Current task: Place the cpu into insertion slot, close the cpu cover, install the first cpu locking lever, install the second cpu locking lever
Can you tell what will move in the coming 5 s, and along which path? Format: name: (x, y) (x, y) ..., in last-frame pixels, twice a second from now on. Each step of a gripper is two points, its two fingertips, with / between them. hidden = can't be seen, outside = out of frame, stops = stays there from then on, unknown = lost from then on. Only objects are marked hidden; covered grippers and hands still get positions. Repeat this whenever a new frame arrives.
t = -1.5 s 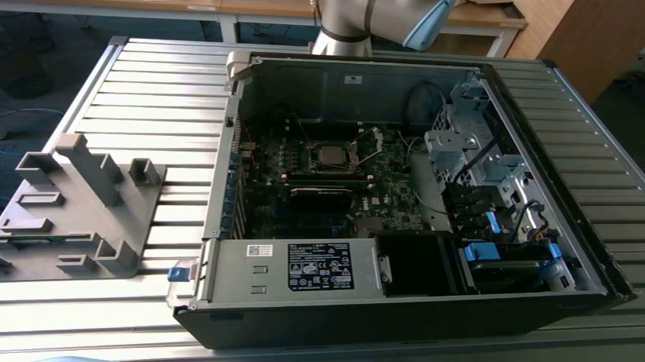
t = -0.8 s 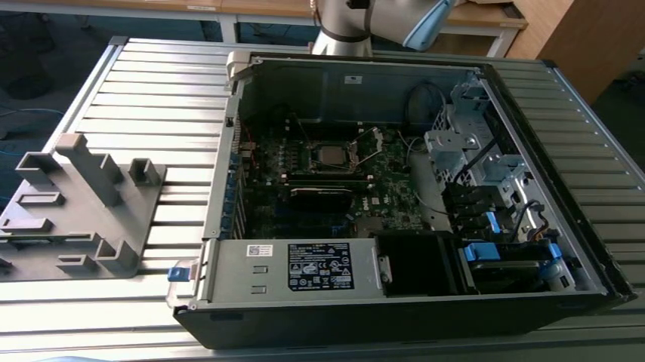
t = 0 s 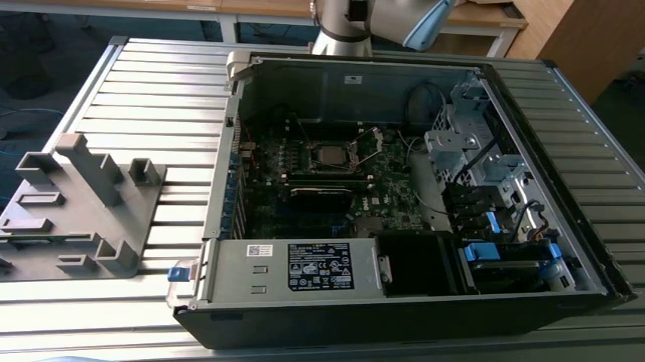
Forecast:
gripper: (352, 27)/(352, 27) (352, 34)/(352, 34) (351, 40)/(351, 40) (350, 47)/(350, 47) (349, 54)/(349, 53) (348, 60)/(348, 59) (348, 65)/(348, 65) (347, 71)/(347, 71) (346, 76)/(346, 76) (346, 82)/(346, 81) (345, 87)/(345, 86)

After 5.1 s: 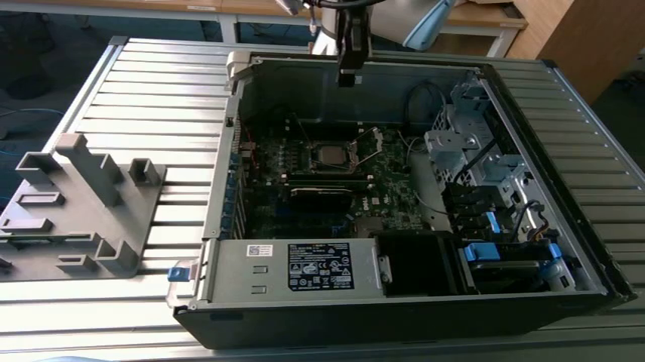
gripper: (345, 88)/(345, 87) (344, 93)/(344, 92) (344, 96)/(344, 95) (345, 88)/(345, 87) (345, 87)/(345, 87) (344, 91)/(344, 91) (344, 96)/(344, 96) (343, 105)/(343, 105) stops

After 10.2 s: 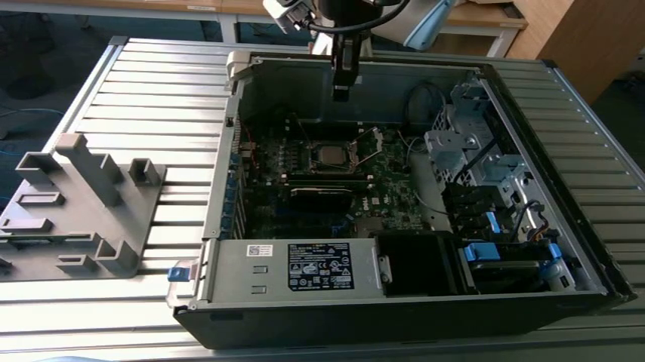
gripper: (340, 102)/(340, 102) (340, 103)/(340, 103) (340, 107)/(340, 107) (339, 112)/(339, 112) (339, 116)/(339, 116) (338, 116)/(338, 116) (338, 119)/(338, 118) (338, 122)/(338, 122) (338, 123)/(338, 122) (337, 126)/(337, 125) (337, 129)/(337, 129)

